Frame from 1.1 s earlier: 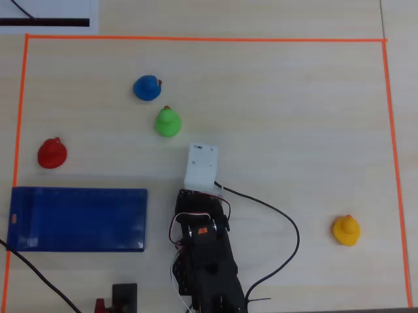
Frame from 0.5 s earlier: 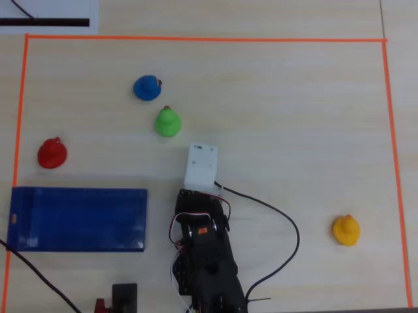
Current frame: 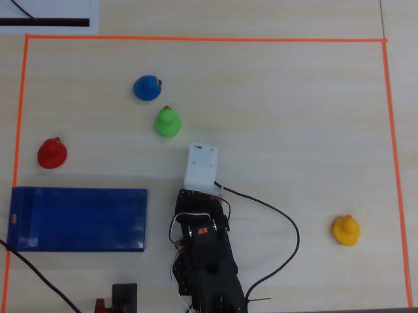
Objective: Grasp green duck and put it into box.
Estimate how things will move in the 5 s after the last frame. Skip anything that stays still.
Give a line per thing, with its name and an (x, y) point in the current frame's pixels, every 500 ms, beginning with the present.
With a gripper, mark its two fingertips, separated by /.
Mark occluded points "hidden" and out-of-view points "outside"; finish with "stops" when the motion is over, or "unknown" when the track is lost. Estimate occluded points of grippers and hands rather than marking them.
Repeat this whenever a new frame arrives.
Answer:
gripper: (194, 192)/(193, 192) (194, 192)/(193, 192) (194, 192)/(193, 192) (194, 192)/(193, 192) (193, 192)/(193, 192) (193, 194)/(192, 194) (201, 152)/(180, 147) (193, 121)/(172, 113) (169, 119)/(148, 111) (181, 115)/(160, 106) (178, 119)/(159, 110)

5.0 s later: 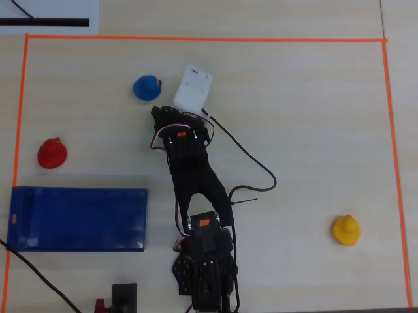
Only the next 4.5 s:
green rubber duck: (167, 121) hidden hidden hidden hidden hidden hidden (70, 225) stops
gripper: (178, 119)/(159, 110) (176, 119)/(170, 116) (111, 166)/(104, 165) (95, 196)/(87, 196) (102, 207)/(92, 209) (100, 174)/(74, 177) (179, 92)/(165, 88) (211, 123)/(211, 123) (202, 160)/(202, 160) (202, 192)/(199, 191)

